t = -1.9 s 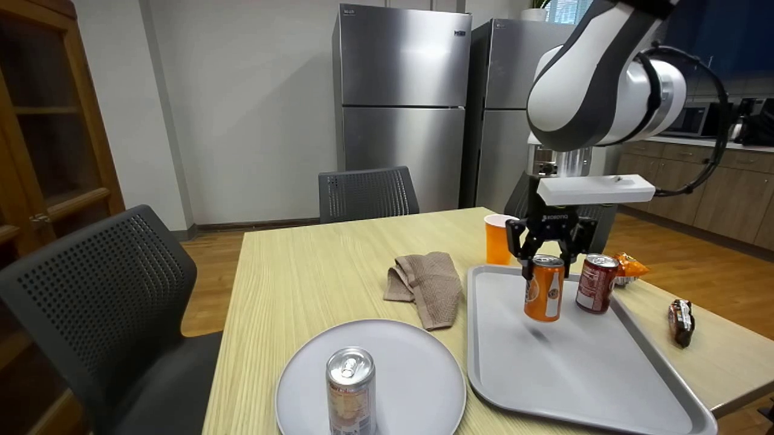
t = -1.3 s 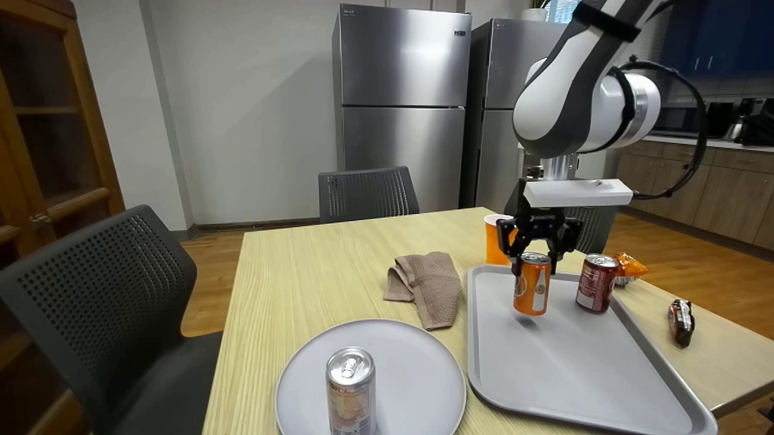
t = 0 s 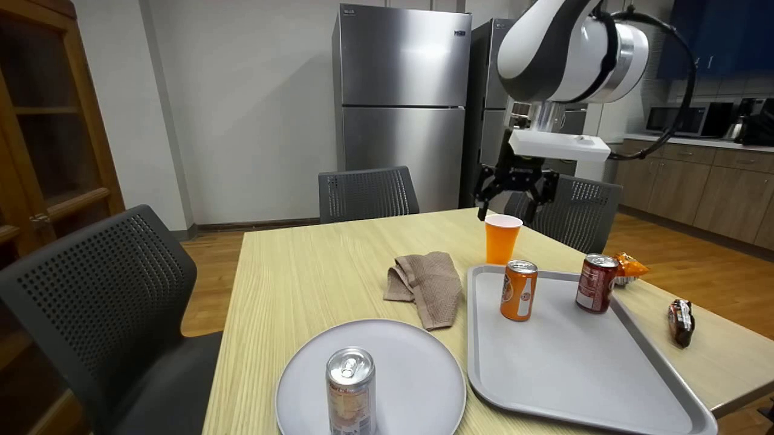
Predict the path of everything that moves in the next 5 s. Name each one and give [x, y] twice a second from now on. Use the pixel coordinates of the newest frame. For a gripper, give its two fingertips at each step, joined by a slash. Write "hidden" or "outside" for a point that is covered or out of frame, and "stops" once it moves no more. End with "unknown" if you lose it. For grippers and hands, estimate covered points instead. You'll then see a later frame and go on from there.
gripper: [526, 221]/[483, 220] [510, 203]/[468, 204] [477, 214]/[435, 221] [440, 233]/[397, 251] [413, 264]/[365, 293] [395, 310]/[341, 351] [390, 334]/[334, 380] [386, 346]/[330, 392] [377, 356]/[323, 402] [375, 360]/[320, 405] [370, 372]/[333, 404]

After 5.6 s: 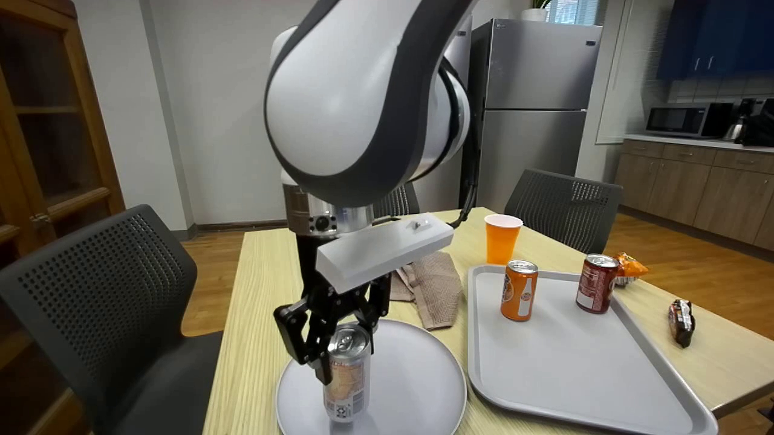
silver soda can: [346, 373] [371, 331] [427, 310] [485, 300] [538, 299] [572, 306] [596, 317] [603, 328] [600, 335] stops
gripper: [363, 351]/[326, 378] [387, 312]/[352, 331] [441, 292]/[409, 306] [499, 286]/[467, 296] [554, 287]/[522, 294] [598, 291]/[563, 295] [619, 305]/[582, 309] [623, 318]/[586, 321] [621, 306]/[569, 307] [605, 266]/[551, 263] [596, 243]/[544, 238]

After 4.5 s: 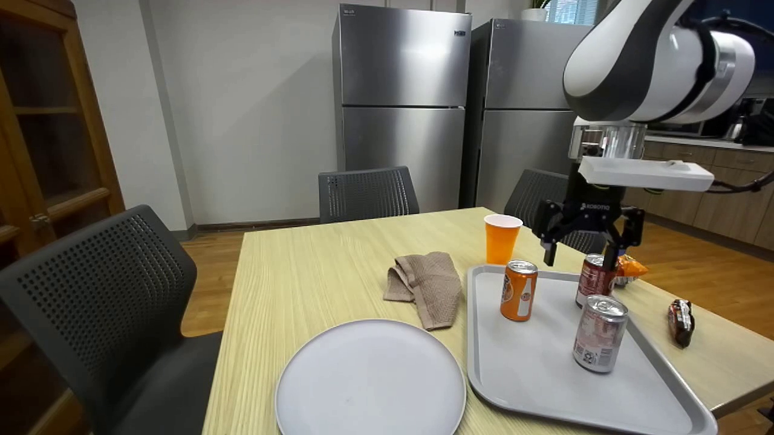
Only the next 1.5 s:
gripper: [606, 269]/[552, 266] [596, 244]/[545, 239] [591, 231]/[540, 225] [587, 229]/[538, 225]

